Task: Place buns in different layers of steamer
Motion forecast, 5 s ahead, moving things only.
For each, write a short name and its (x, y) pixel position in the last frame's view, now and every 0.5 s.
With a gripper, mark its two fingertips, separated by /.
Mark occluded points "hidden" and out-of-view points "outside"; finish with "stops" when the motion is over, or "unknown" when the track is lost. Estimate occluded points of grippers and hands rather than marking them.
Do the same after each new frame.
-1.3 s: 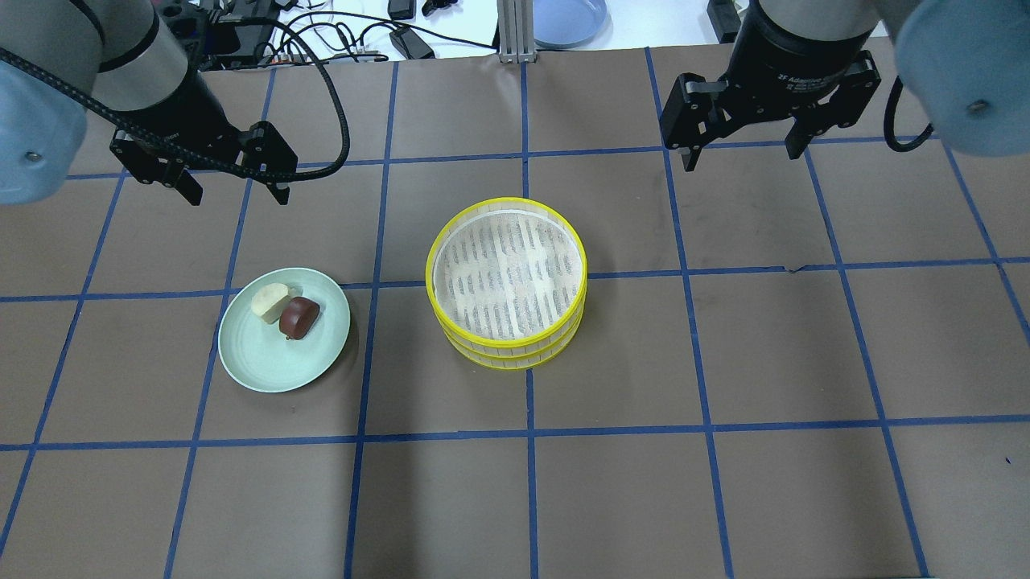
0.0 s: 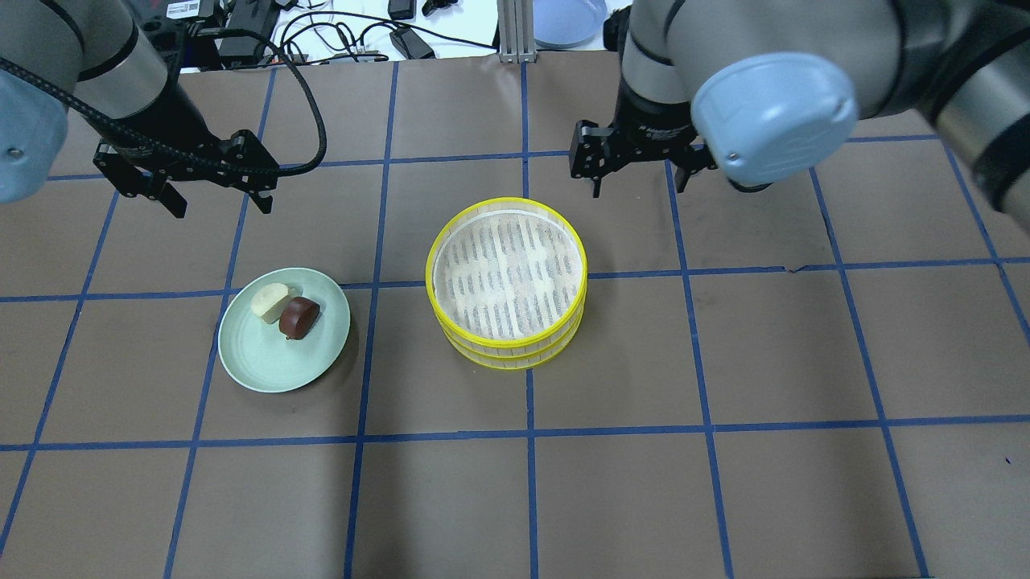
yellow-rimmed steamer tray: (507, 277) (507, 277) (509, 273) (513, 268) (542, 259) (631, 250) (678, 254) (681, 257) (681, 258) (679, 259) (669, 258)
white bun: (270, 301) (270, 301) (270, 301) (270, 301) (270, 302) (269, 305) (259, 286) (285, 245) (379, 230) (471, 245) (475, 296)
robot's left gripper: (188, 212)/(267, 208) (167, 223)/(238, 226) (188, 240)/(242, 254) (226, 260)/(268, 274) (245, 283)/(275, 293) (258, 307)/(272, 311) (254, 290)/(257, 291) (263, 241)/(265, 241) (377, 221)/(379, 220) (478, 239)/(481, 237) (473, 259)/(507, 240)
robot's right gripper: (601, 192)/(678, 188) (565, 246)/(627, 242) (576, 258)/(610, 256) (590, 258)/(596, 258) (610, 247)/(615, 247) (720, 223)/(725, 222) (755, 222)/(761, 221) stops

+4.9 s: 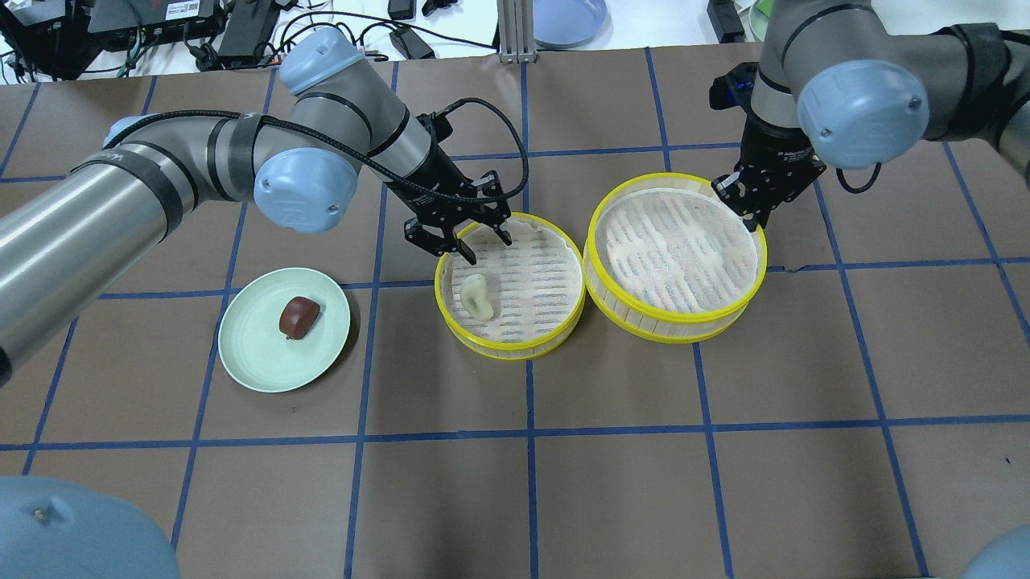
yellow-rimmed steamer tray: (674, 257) (623, 259) (539, 262) (527, 264) (516, 265) stops
brown bun: (299, 317) (299, 317) (299, 317) (299, 317) (299, 317) (301, 284) (308, 243) (392, 228) (447, 252) (471, 287) (472, 288)
robot's left gripper: (478, 259)/(505, 244) (376, 238)/(434, 226) (274, 253)/(328, 262) (262, 302)/(308, 318) (276, 325)/(307, 335) (285, 303)/(291, 305) (300, 256)/(305, 255) (390, 240)/(395, 238) (469, 248)/(475, 245) (458, 257)/(499, 232) (347, 212)/(415, 199)
robot's right gripper: (750, 227)/(756, 225) (701, 234)/(707, 233) (615, 249)/(621, 248) (582, 258)/(588, 257) (589, 257)/(595, 256) (594, 250)/(599, 250) (594, 255)/(599, 254) (580, 255)/(614, 250) (570, 209)/(646, 197) (598, 182)/(687, 167) (698, 162)/(791, 152)

